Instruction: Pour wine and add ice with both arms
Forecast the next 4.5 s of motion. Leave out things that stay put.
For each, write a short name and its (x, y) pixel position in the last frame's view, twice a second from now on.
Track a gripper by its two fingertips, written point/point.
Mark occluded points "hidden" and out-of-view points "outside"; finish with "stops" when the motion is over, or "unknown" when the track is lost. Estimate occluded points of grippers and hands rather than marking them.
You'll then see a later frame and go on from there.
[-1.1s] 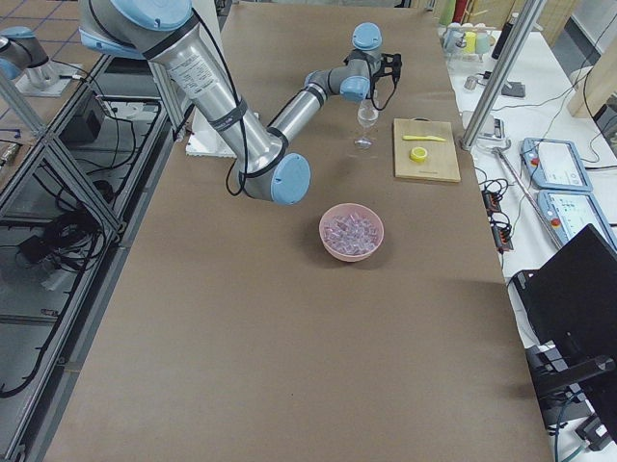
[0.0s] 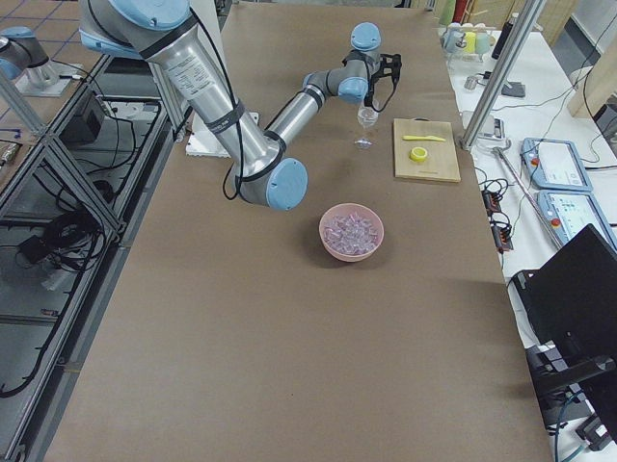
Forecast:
robot's right gripper: (371, 82)/(369, 105) (379, 100)/(380, 122) (383, 147)/(391, 168) (379, 215)/(388, 242) (360, 267)/(364, 298) (352, 295)/(354, 330) stops

